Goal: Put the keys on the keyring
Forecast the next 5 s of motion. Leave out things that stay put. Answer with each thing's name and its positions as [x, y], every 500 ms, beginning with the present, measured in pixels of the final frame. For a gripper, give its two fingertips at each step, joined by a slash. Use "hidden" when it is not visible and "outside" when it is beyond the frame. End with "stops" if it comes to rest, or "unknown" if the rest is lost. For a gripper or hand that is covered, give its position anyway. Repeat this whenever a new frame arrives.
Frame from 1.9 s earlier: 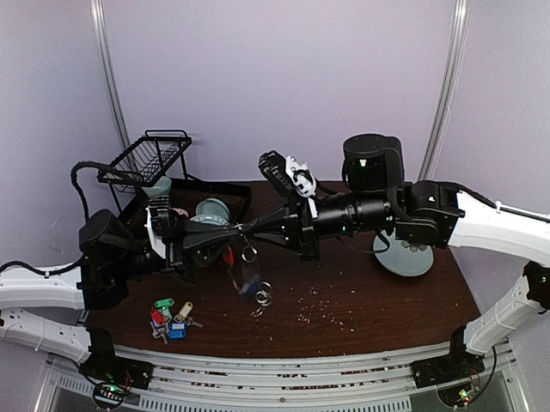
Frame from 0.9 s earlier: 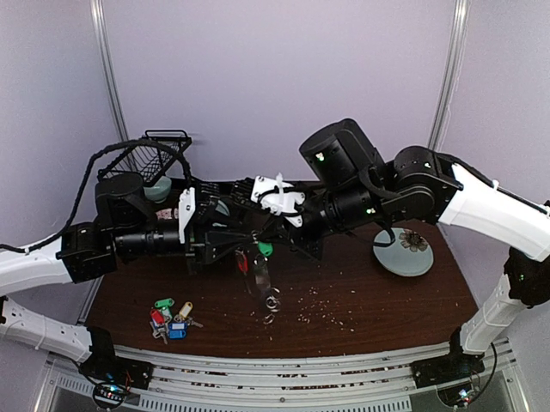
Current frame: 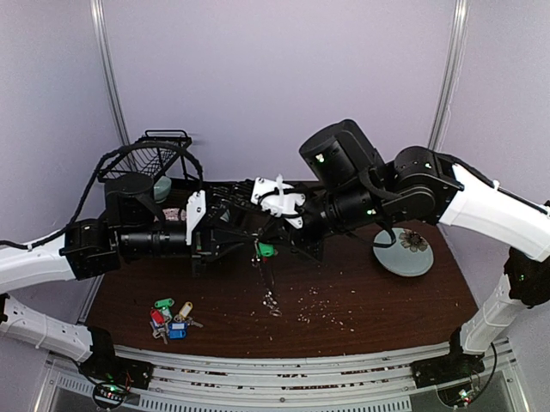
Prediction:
metal plate with keyrings: [265, 273] [263, 273] [260, 271] [236, 265] [223, 268] [247, 266] [255, 261] [260, 254] [260, 258] [251, 261] [258, 270]
key with green tag: [265, 248] [263, 254] [264, 249] [266, 249] [266, 251] [262, 241] [257, 232] [254, 230] [254, 233] [256, 237] [265, 242]
key with red tag: [260, 257] [242, 260] [251, 257] hidden hidden [251, 244] [242, 244] [249, 240] [247, 243] [249, 241] [257, 248]
left gripper: [256, 235]/[256, 239] [253, 238]/[253, 242] [253, 234]/[253, 238] [254, 231]/[254, 235] [257, 228]/[257, 232] [255, 222]/[255, 226] [250, 217]/[250, 221] [250, 215]/[250, 220] [250, 215]/[250, 220] [247, 216]/[249, 224] [255, 226]/[256, 233]
right gripper: [259, 234]/[260, 239] [269, 228]/[267, 245] [262, 230]/[261, 247] [257, 235]/[257, 247] [257, 236]/[257, 245] [262, 234]/[260, 246] [267, 222]/[263, 237] [261, 206]/[259, 217] [251, 216]/[251, 223] [252, 218]/[252, 223] [260, 225]/[261, 230]

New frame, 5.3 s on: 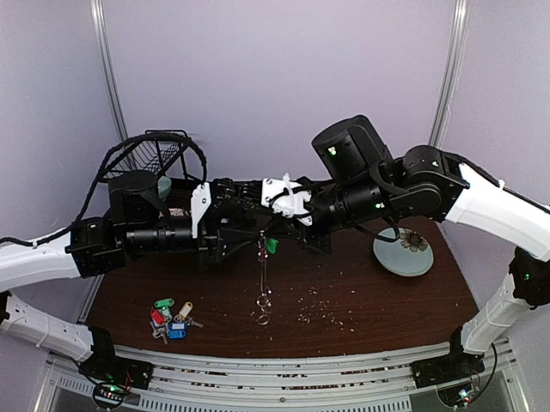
metal plate with keyrings: [263, 275] [267, 273] [266, 273] [261, 262] [254, 264] [256, 286] [260, 300] [264, 300] [269, 299] [266, 298] [260, 297]
key with green tag: [270, 244] [267, 246] [266, 244] [266, 235] [264, 238] [258, 253] [256, 262] [261, 260] [266, 257] stops
key with red tag: [261, 251] [262, 253] [252, 258] [246, 252] [252, 247] [245, 270] [242, 284] [250, 282] [257, 280] [260, 277] [260, 275]
left gripper: [260, 232]/[260, 237] [260, 232]/[260, 239] [261, 235]/[261, 239] [261, 228]/[261, 232] [257, 224]/[257, 229] [250, 215]/[250, 220] [246, 214]/[246, 220] [248, 228]/[250, 238] [250, 243]/[254, 257] [254, 252]/[257, 262] [259, 258]/[259, 263]
right gripper: [265, 229]/[266, 234] [267, 227]/[267, 238] [270, 223]/[268, 242] [269, 221]/[267, 237] [265, 226]/[263, 240] [259, 246]/[259, 254] [257, 258]/[258, 263] [261, 255]/[262, 260] [265, 253]/[266, 258] stops

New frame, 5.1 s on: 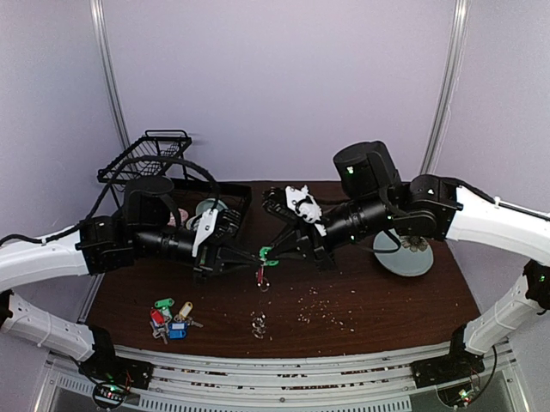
metal plate with keyrings: [260, 297] [259, 287] [258, 278] [257, 268] [255, 268] [253, 269] [262, 263] [268, 265] [261, 277] [256, 276] [257, 272]
key with green tag: [267, 257] [265, 252] [262, 248] [260, 243] [258, 244] [257, 244] [264, 242] [276, 240] [273, 250] [268, 256] [265, 258]
key with red tag: [260, 275] [258, 267] [256, 259] [254, 251] [250, 251] [246, 251] [253, 245] [261, 247] [263, 259] [269, 259] [271, 254]
left gripper: [260, 258]/[260, 263] [258, 248]/[258, 253] [256, 239]/[256, 243] [254, 229]/[254, 233] [252, 228]/[252, 232] [251, 227]/[251, 231] [249, 225]/[250, 232] [251, 226]/[253, 240] [261, 239]/[261, 248] stops
right gripper: [267, 251]/[268, 257] [266, 246]/[266, 256] [265, 241]/[264, 255] [264, 236]/[261, 254] [259, 232]/[257, 244] [253, 227]/[253, 234] [256, 225]/[257, 230] [266, 227]/[267, 232] [266, 237]/[267, 242] [269, 239]/[269, 247] [271, 235]/[271, 249]

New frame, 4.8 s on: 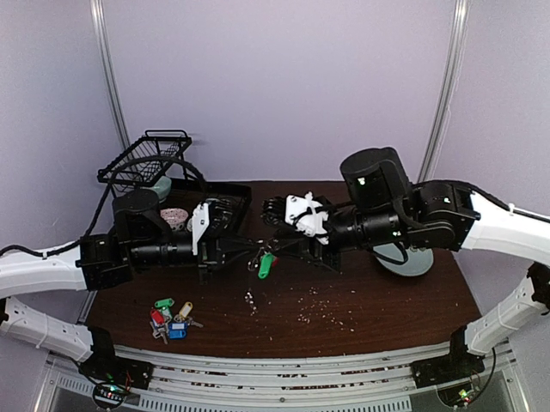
metal plate with keyrings: [253, 273] [263, 270] [255, 267] [255, 264] [259, 263] [256, 264] [254, 268] [259, 269] [259, 272] [255, 275] [252, 273]
key with green tag: [265, 263] [266, 249] [261, 246] [258, 244] [259, 244] [258, 242] [257, 245] [263, 246] [266, 249] [264, 254] [261, 256]
key with red tag: [272, 258] [267, 247] [250, 250] [242, 249] [247, 246] [247, 248] [249, 250] [258, 248] [264, 249] [264, 252] [258, 252]
left gripper: [261, 243]/[261, 247] [261, 234]/[261, 238] [257, 230]/[257, 234] [254, 227]/[254, 231] [253, 225]/[253, 229] [251, 225]/[251, 229] [249, 226]/[249, 230] [255, 228]/[255, 236] [259, 230]/[259, 240] [259, 233]/[259, 239] [255, 236]/[255, 240]
right gripper: [272, 239]/[272, 251] [269, 230]/[269, 246] [260, 233]/[261, 240] [259, 234]/[258, 244] [261, 230]/[259, 243] [256, 227]/[255, 236] [252, 226]/[252, 231] [259, 227]/[260, 232] [263, 230]/[264, 235] [261, 233]/[262, 239] [258, 229]/[257, 243]

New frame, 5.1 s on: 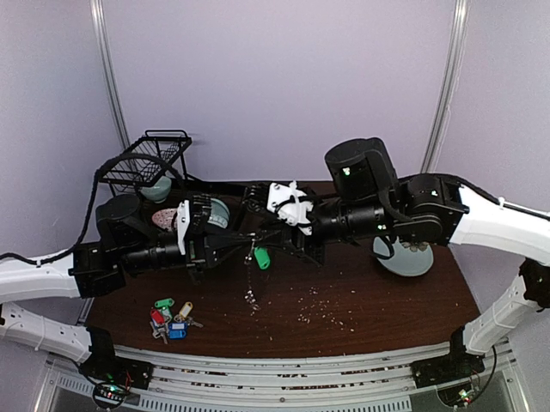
metal plate with keyrings: [252, 273] [248, 272] [236, 260] [263, 264] [254, 269] [264, 271] [254, 262] [239, 250] stops
key with green tag: [261, 256] [253, 250] [247, 240] [258, 245] [258, 250] [260, 249] [260, 246] [253, 241] [246, 237] [246, 234] hidden
key with red tag: [257, 252] [253, 249] [240, 246] [266, 243] [258, 247] [265, 246] [265, 243] [261, 238] [256, 239] [257, 243] [257, 246]
left gripper: [254, 236]/[254, 240] [249, 232]/[249, 236] [249, 225]/[249, 229] [248, 228]/[248, 232] [247, 228]/[247, 233] [247, 230]/[247, 237] [242, 232]/[246, 247] [239, 229]/[250, 250] [246, 231]/[256, 245] [249, 233]/[252, 238] [249, 230]/[252, 236]
right gripper: [258, 228]/[256, 243] [260, 236]/[258, 250] [254, 241]/[250, 249] [271, 219]/[268, 230] [256, 224]/[254, 234] [252, 226]/[253, 232] [256, 224]/[257, 229] [253, 221]/[253, 226] [246, 221]/[247, 226] [248, 223]/[249, 228] [252, 229]/[253, 234]

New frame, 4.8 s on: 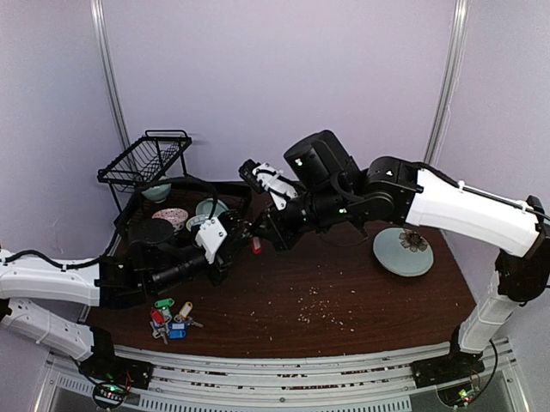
metal plate with keyrings: [235, 246] [238, 250] [241, 254] [242, 261] [242, 260] [240, 259] [240, 258] [241, 259] [243, 261] [244, 256] [246, 250]
key with red tag: [256, 245] [258, 249] [261, 255] [266, 265] [264, 260] [263, 258] [264, 258] [265, 259] [266, 261] [266, 254] [265, 246]
left gripper: [247, 228]/[250, 233] [252, 234]/[254, 239] [254, 239]/[256, 244] [257, 252]/[259, 257] [255, 250]/[257, 255] [252, 248]/[254, 253] [252, 248]/[254, 253] [255, 249]/[257, 254] [258, 251]/[260, 255] [258, 244]/[260, 249] [256, 237]/[259, 243]
right gripper: [251, 226]/[252, 231] [255, 235]/[256, 240] [257, 242]/[258, 248] [261, 251]/[261, 256] [267, 248]/[266, 258] [262, 246]/[261, 254] [257, 245]/[257, 251] [260, 248]/[261, 253] [264, 250]/[264, 255] [271, 244]/[270, 251] [278, 238]/[275, 246]

